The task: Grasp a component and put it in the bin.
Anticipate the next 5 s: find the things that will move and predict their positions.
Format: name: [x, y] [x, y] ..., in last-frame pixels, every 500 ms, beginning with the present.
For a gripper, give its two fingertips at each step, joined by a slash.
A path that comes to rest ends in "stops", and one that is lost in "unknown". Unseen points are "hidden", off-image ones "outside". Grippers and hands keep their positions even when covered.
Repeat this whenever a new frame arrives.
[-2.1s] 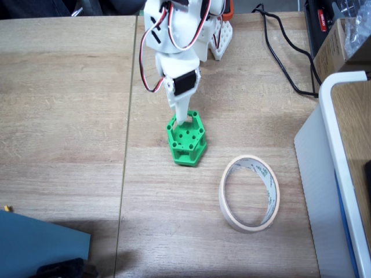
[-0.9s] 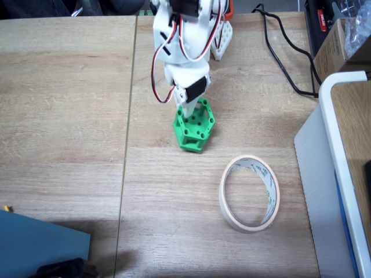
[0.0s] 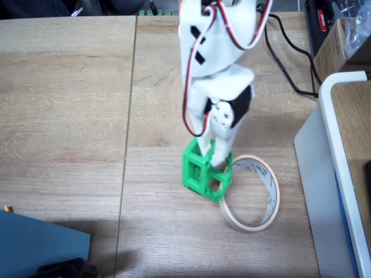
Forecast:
green hexagonal plastic component: [206, 170] [246, 176] [245, 180] [247, 187] [251, 196] [250, 193] stops
gripper: [216, 154]/[216, 154] [255, 152]/[255, 152] [250, 156]/[250, 156] [258, 168]/[259, 168] [264, 173]/[264, 173] [259, 165]/[268, 167] [260, 166]/[273, 169] [244, 128]/[256, 130] [201, 104]/[210, 110] [178, 95]/[186, 101] [167, 101]/[175, 106]

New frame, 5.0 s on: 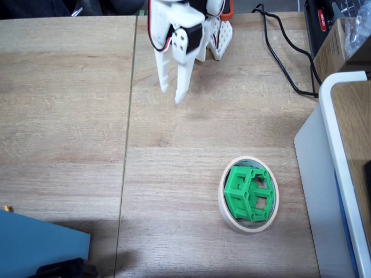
gripper: [167, 101]/[175, 106] [167, 103]/[175, 107] [170, 101]/[178, 105] [173, 97]/[180, 101] [174, 96]/[176, 98] [174, 96]/[175, 97] stops

